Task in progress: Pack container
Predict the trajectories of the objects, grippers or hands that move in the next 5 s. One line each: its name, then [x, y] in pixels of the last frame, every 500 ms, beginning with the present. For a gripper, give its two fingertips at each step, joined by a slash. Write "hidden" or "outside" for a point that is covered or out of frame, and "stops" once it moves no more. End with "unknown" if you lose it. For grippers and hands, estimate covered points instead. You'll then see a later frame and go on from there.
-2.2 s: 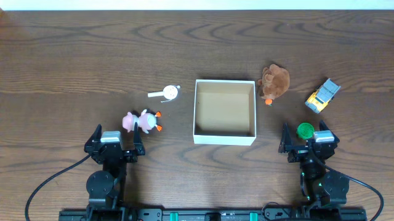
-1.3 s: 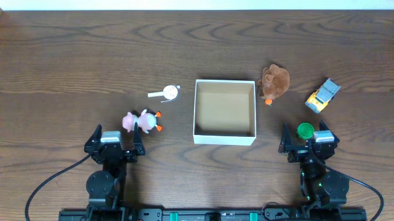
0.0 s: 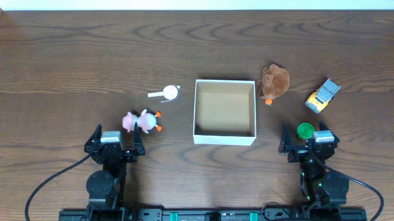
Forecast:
robot's right gripper: [286, 124]/[319, 121] [286, 124]/[319, 121] [286, 124]/[319, 121] [286, 124]/[319, 121] [286, 124]/[319, 121] [294, 122]/[328, 124] [317, 90]/[353, 99] [292, 60]/[325, 63] [306, 71]/[335, 84] [331, 82]/[355, 103] [323, 77]/[346, 98]

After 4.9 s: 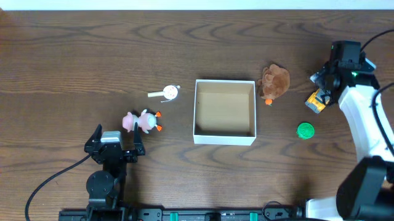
yellow and gray toy truck: [323, 96] [323, 96] [323, 96] [323, 96] [323, 96] [321, 96] [319, 73] [259, 64] [226, 89] [232, 100] [235, 115]
robot's right gripper: [326, 77]/[349, 98] [315, 83]/[337, 101] [315, 79]/[336, 97] [313, 87]/[334, 105] [319, 87]/[337, 106] [317, 95]/[326, 103] [316, 77]/[328, 85] [252, 55]/[267, 59] [220, 93]/[236, 91] [225, 103]/[241, 102] [228, 117]/[243, 117]

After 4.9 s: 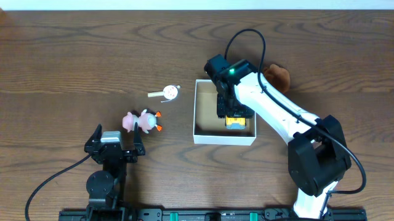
yellow and gray toy truck: [235, 114] [236, 120] stops
brown plush animal: [275, 83] [275, 83] [275, 83] [275, 83] [275, 83] [275, 83] [275, 83] [274, 85] [276, 89] [273, 68] [242, 61]
robot's right gripper: [228, 114]/[243, 114] [229, 120]/[243, 121] [226, 121]/[242, 122] [223, 123]/[245, 123] [223, 119]/[246, 119] [229, 79]/[253, 79] [278, 60]/[303, 66] [273, 71]/[299, 80] [273, 84]/[285, 88] [280, 62]/[291, 64] [236, 57]/[246, 55]

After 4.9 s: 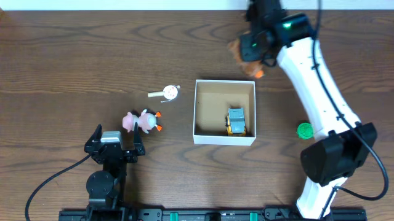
brown plush animal: [247, 56] [220, 81] [212, 98] [214, 109] [213, 115] stops
robot's right gripper: [247, 50]/[258, 49] [208, 77]/[217, 74] [209, 86]/[218, 85] [211, 104]/[219, 104] [212, 109]/[219, 109] [204, 109]/[220, 111] [201, 110]/[222, 112] [201, 110]/[223, 111] [206, 91]/[230, 94] [251, 85]/[282, 93] [282, 93]/[308, 110]

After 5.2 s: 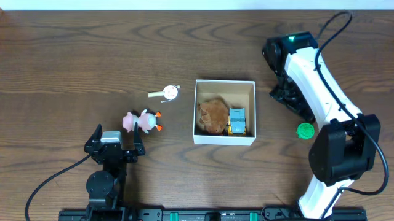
round green toy: [305, 131] [305, 131] [305, 131] [305, 131] [305, 131] [305, 131] [305, 131] [305, 131] [305, 131] [303, 132] [298, 114]
robot's right gripper: [288, 104]/[311, 122] [294, 115]/[313, 134] [301, 119]/[321, 137] [333, 112]/[354, 142] [309, 122]/[331, 145] [308, 120]/[332, 141] [302, 113]/[329, 128] [297, 124]/[323, 137] [291, 122]/[315, 133] [296, 127]/[310, 133] [296, 94]/[313, 100]

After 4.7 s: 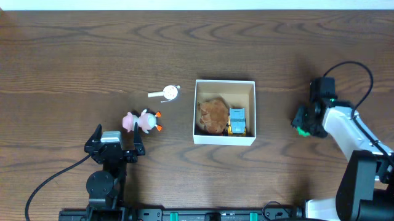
round green toy: [304, 128] [294, 104] [294, 104] [294, 104] [291, 106] [291, 107] [287, 106] [286, 103] stops
robot's right gripper: [298, 123]/[313, 129] [281, 79]/[299, 82] [276, 79]/[301, 83] [279, 96]/[306, 101] [286, 99]/[300, 102] [283, 99]/[310, 105] [277, 102]/[294, 108] [279, 105]/[294, 110] [270, 84]/[289, 87] [282, 85]/[310, 94] [279, 95]/[306, 102]

